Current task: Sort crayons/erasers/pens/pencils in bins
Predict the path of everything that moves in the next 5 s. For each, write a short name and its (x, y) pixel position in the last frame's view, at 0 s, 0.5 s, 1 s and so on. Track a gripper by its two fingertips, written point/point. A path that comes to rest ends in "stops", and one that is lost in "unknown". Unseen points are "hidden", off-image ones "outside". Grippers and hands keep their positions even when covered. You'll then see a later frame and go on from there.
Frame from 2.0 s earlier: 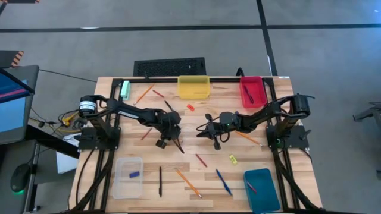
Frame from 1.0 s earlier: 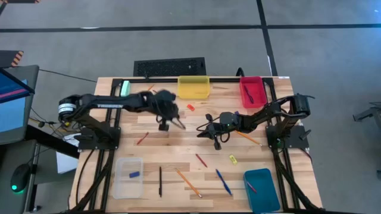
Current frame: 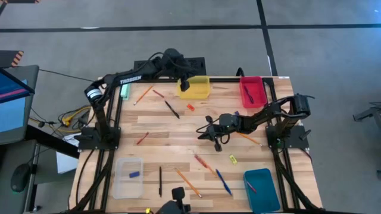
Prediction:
orange pencil: (205, 165) (205, 172) (204, 180) (204, 185) (204, 185) (204, 185) (204, 185) (204, 185) (204, 185) (203, 179) (201, 170)
red crayon: (201, 161) (195, 167) (189, 173) (185, 177) stops
robot's left gripper: (195, 75)/(195, 75) (198, 82)/(198, 82) (184, 99)/(184, 99) (171, 114)/(171, 114) (170, 118)/(170, 118) (171, 117)/(171, 117) (171, 120)/(171, 120) (171, 120)/(171, 120) (171, 120)/(171, 120) (171, 122)/(171, 122) (173, 122)/(172, 125)
robot's right gripper: (198, 139)/(198, 139) (198, 139)/(198, 139) (199, 137)/(199, 137) (199, 148)/(199, 148) (210, 168)/(210, 168) (205, 186)/(206, 183) (204, 190)/(208, 183) (207, 189)/(210, 183) (208, 185)/(209, 184) (205, 181)/(205, 180) (203, 169)/(203, 169)

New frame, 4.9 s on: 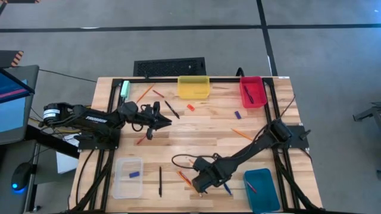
orange pencil: (202, 174) (197, 158) (187, 146) (177, 137) (173, 129) (176, 120) (179, 111) hidden hidden (193, 88) (193, 88)
robot's left gripper: (172, 122)/(172, 124) (173, 121)/(172, 125) (173, 125)/(170, 128) (173, 125)/(169, 131) (170, 127)/(169, 129) (168, 125)/(168, 125) (181, 120)/(181, 120) (189, 95)/(189, 95) (198, 79)/(198, 80) (194, 79)/(194, 80) (194, 83)/(194, 84)
robot's right gripper: (203, 173)/(204, 172) (200, 158)/(200, 158) (185, 145)/(185, 144) (176, 137)/(176, 137) (171, 135)/(172, 135) (169, 137)/(173, 132) (189, 142)/(194, 134) (205, 134)/(205, 133) (206, 130)/(206, 130) (204, 127)/(204, 127) (203, 128)/(203, 128)

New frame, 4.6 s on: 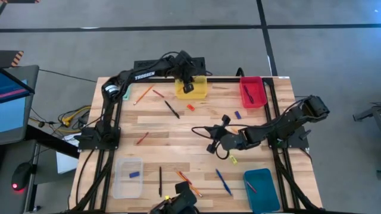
robot's left gripper: (194, 81)/(194, 81) (194, 83)/(195, 84) (193, 79)/(194, 82) (197, 78)/(197, 78) (186, 98)/(186, 98) (180, 111)/(180, 111) (181, 117)/(181, 117) stops
robot's right gripper: (204, 127)/(204, 127) (203, 128)/(204, 128) (203, 125)/(203, 125) (207, 127)/(207, 127) (206, 126)/(206, 126) (209, 127)/(210, 127) (229, 125)/(229, 125) (232, 127)/(232, 127) (236, 118)/(241, 116) (235, 117)/(240, 115) (233, 118)/(235, 117)

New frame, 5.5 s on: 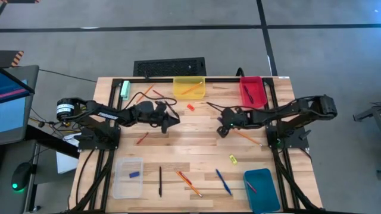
blue eraser: hidden (204, 121) (203, 121) (202, 122) (202, 122) (201, 122) (199, 123) (195, 125) hidden hidden hidden
robot's left gripper: (180, 121)/(180, 122) (184, 122)/(184, 124) (192, 122)/(192, 124) (200, 120)/(200, 122) (200, 121)/(200, 123) (200, 122)/(200, 123) (200, 121)/(200, 121) (193, 126)/(193, 126) (182, 130)/(182, 131) (153, 143)/(153, 143) (127, 168)/(127, 169)
robot's right gripper: (219, 121)/(220, 120) (203, 123)/(204, 120) (202, 122)/(203, 120) (202, 124)/(202, 121) (201, 123)/(202, 121) (201, 123)/(201, 120) (200, 125)/(201, 117) (201, 132)/(203, 123) (210, 128)/(210, 127) stops

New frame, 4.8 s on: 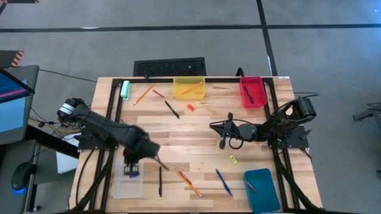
robot's left gripper: (131, 163)/(131, 163) (131, 174)/(131, 174) (124, 174)/(124, 176) (123, 174)/(122, 178) (143, 166)/(143, 166) (170, 145)/(170, 145) (178, 127)/(178, 127) (175, 117)/(175, 117) (169, 114)/(169, 115) (168, 110)/(169, 113) (166, 110)/(167, 113)

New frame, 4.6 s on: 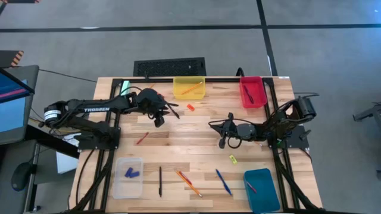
orange pencil: (144, 94) (144, 94) (144, 94) (144, 94) (144, 94) (144, 94) (144, 94) (144, 95) (146, 94) (155, 89) (166, 89)
robot's left gripper: (168, 109)/(169, 112) (163, 107)/(165, 110) (145, 92)/(148, 96) (141, 92)/(145, 95) (141, 94)/(144, 97) (140, 92)/(143, 95) (143, 95)/(146, 97) (144, 96)/(144, 96) (141, 94)/(141, 94) (149, 86)/(150, 86) (168, 91)/(168, 91)
robot's right gripper: (210, 126)/(210, 126) (209, 127)/(209, 127) (210, 130)/(210, 130) (210, 130)/(210, 130) (210, 130)/(210, 130) (210, 130)/(210, 130) (210, 130)/(210, 130) (210, 130)/(210, 130) (210, 130)/(210, 130) (210, 132)/(210, 132) (202, 127)/(203, 126)

